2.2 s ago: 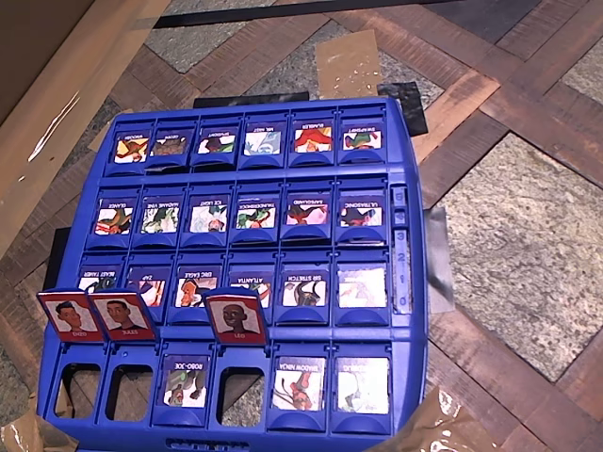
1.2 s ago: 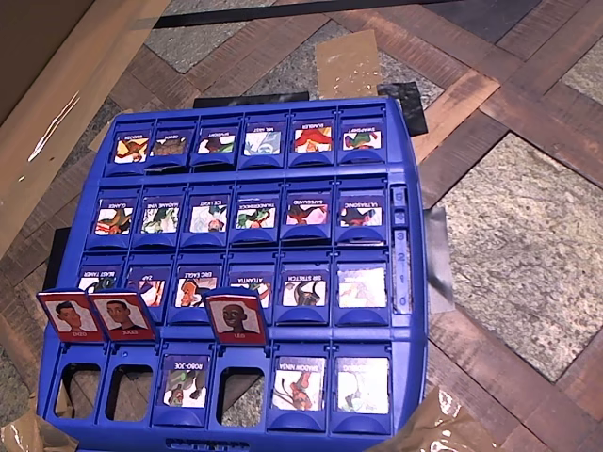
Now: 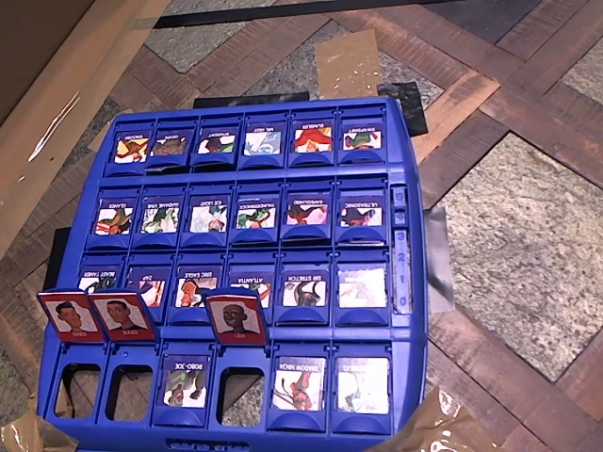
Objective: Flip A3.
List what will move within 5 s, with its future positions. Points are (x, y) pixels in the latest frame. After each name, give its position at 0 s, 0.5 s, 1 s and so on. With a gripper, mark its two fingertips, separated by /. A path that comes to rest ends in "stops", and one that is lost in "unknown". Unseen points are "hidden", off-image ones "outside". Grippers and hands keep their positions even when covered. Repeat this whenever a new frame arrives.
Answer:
blue character card flap: (236, 317) (236, 317) (236, 317) (236, 317) (236, 317) (235, 323) (233, 350) (235, 369) (238, 382) (239, 388) (239, 388)
red robot gripper: outside outside (83, 179)/(77, 160) (199, 199)/(194, 180) (215, 243)/(210, 225) (229, 291)/(224, 277) (230, 321)/(225, 307) (212, 298)/(208, 283) (183, 241)/(178, 223) outside outside

